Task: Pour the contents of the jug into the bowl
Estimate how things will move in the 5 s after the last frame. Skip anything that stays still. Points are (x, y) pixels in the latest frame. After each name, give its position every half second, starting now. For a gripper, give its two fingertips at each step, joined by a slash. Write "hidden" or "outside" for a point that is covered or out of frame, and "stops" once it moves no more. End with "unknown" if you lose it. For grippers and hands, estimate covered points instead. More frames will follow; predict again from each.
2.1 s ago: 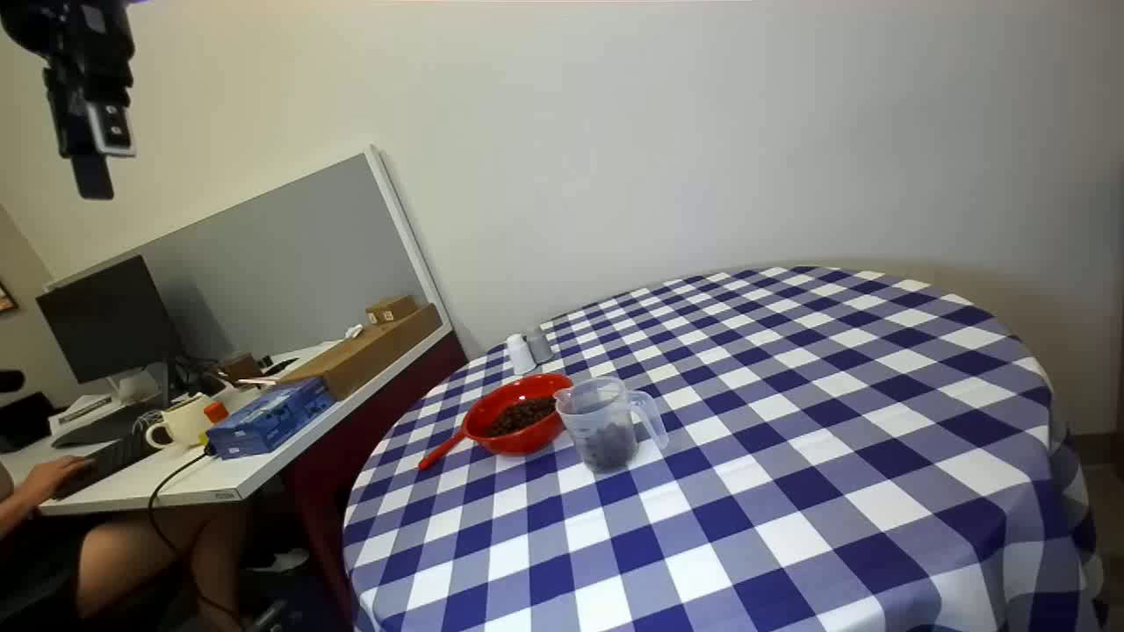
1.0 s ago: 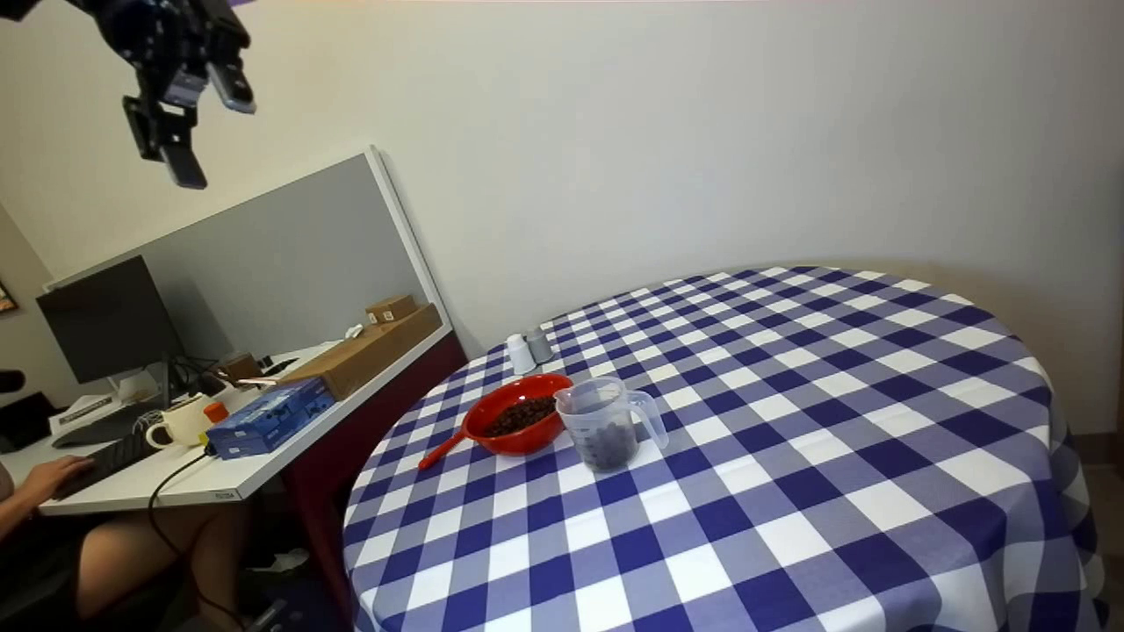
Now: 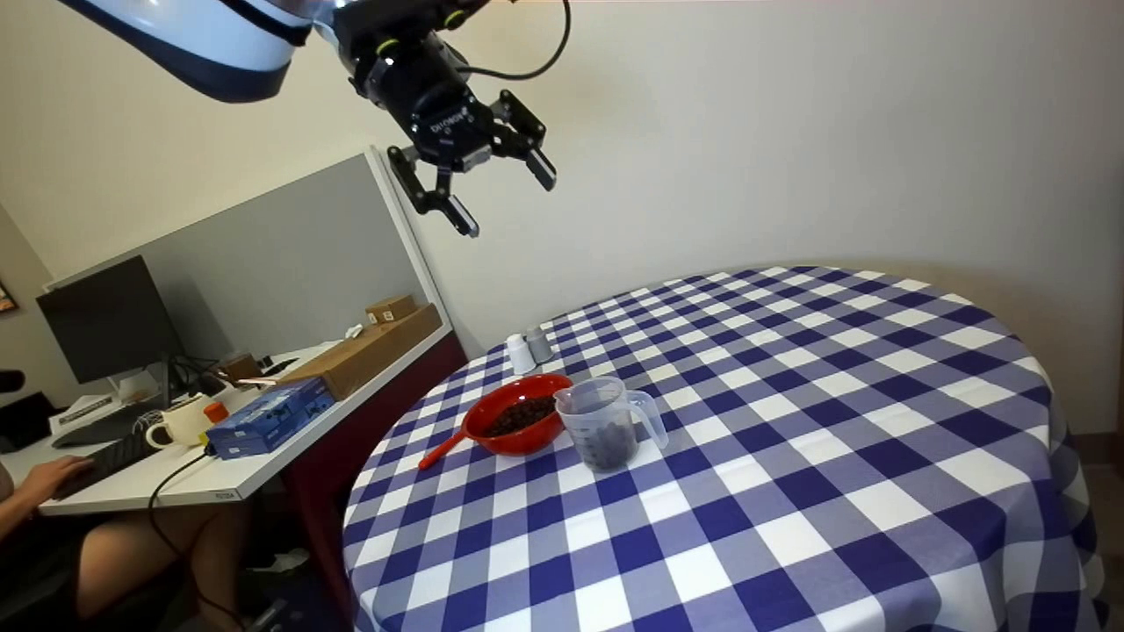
clear plastic measuring jug: (604, 423) (604, 423) (604, 423) (604, 423) (604, 423) (604, 423) (604, 423) (603, 422) (600, 421) (590, 418) (582, 416)
gripper: (553, 185)/(482, 231) (603, 251)/(529, 286) (625, 299)/(555, 330) (645, 333)/(582, 361) (666, 354)/(608, 380) (668, 366)/(615, 389) (667, 374)/(616, 396) (664, 391)/(618, 415) (662, 400)/(619, 425) (648, 419)/(627, 433) (611, 419)/(608, 421)

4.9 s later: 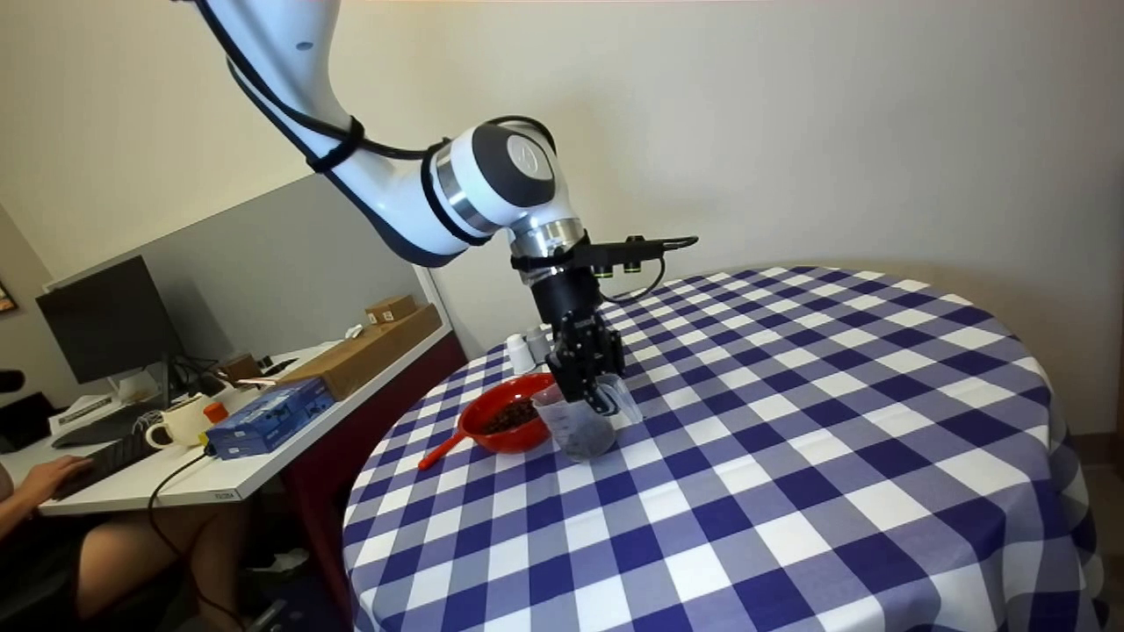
clear plastic measuring jug: (583, 416) (580, 416) (583, 418) (585, 418) (582, 419) (580, 415) (575, 362) (550, 331) (534, 312) (528, 302) (522, 291)
dark coffee beans: (588, 439) (587, 439) (588, 441) (588, 441) (585, 444) (583, 439) (583, 384) (565, 353) (551, 334) (544, 320) (537, 307)
gripper: (617, 420)/(613, 423) (611, 420)/(602, 426) (624, 414)/(593, 434) (629, 417)/(602, 435) (626, 424)/(615, 432) (624, 419)/(613, 427) (616, 350)/(603, 357) (586, 298)/(573, 305) (550, 265)/(538, 272) (528, 254)/(518, 261) (516, 245)/(507, 252)

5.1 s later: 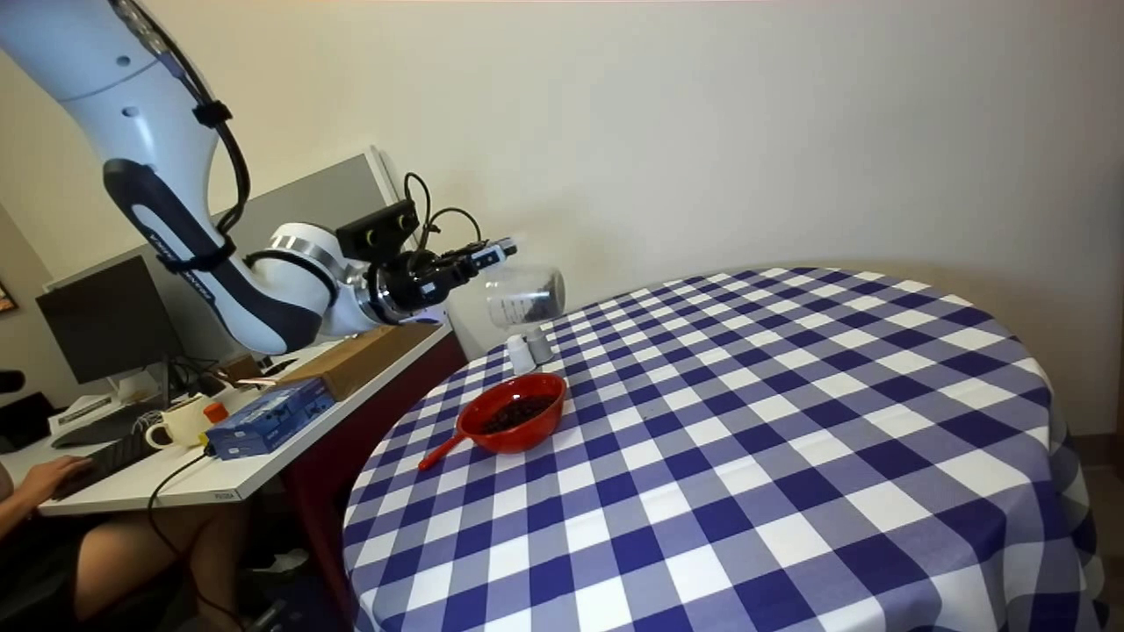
clear plastic measuring jug: (522, 290) (512, 283) (504, 283) (501, 277) (499, 272) (501, 273) (511, 284) (551, 256) (586, 257) (599, 303) (604, 339)
dark coffee beans: (536, 305) (526, 297) (518, 302) (513, 333) (508, 363) (515, 413) stops
gripper: (513, 243)/(505, 251) (493, 237)/(486, 245) (480, 242)/(474, 250) (471, 240)/(466, 247) (463, 232)/(459, 240) (466, 230)/(461, 237) (479, 244)/(471, 253) (528, 210)/(516, 219) (594, 203)/(580, 211) (621, 267)/(606, 275) (629, 341)/(613, 349)

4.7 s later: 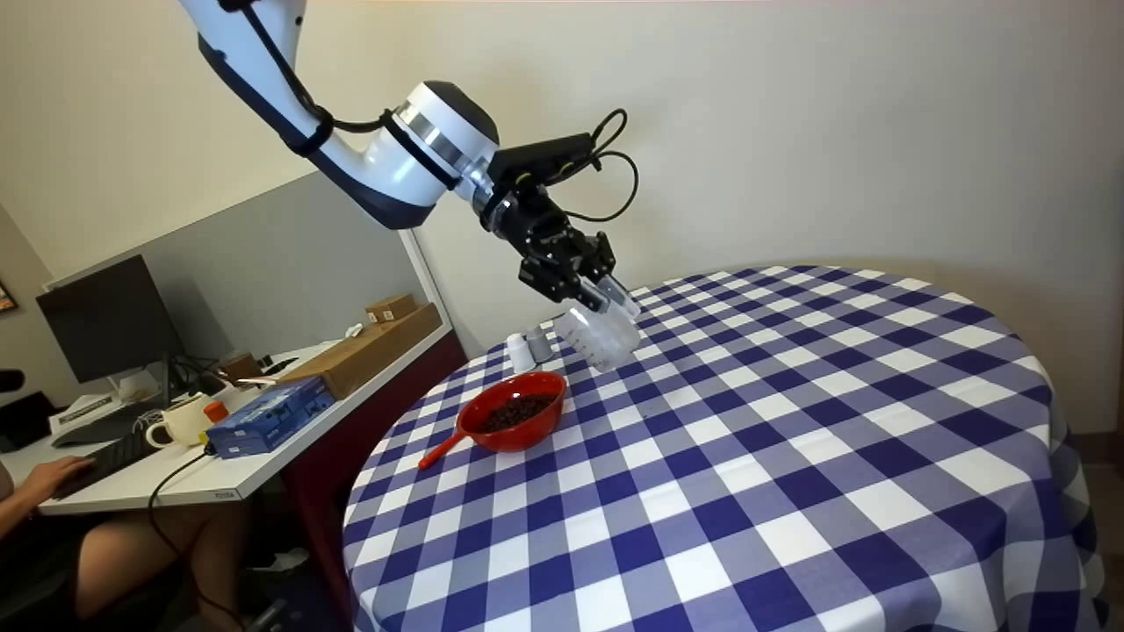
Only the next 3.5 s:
clear plastic measuring jug: (601, 327) (607, 350) (614, 373) (627, 392) (641, 411) (652, 424) stops
gripper: (625, 302)/(610, 310) (629, 368)/(613, 375) (642, 391)/(623, 397) (665, 401)/(644, 407) (682, 426)/(660, 433) (692, 439)/(656, 451) (697, 370)/(616, 393) (542, 257)/(458, 280)

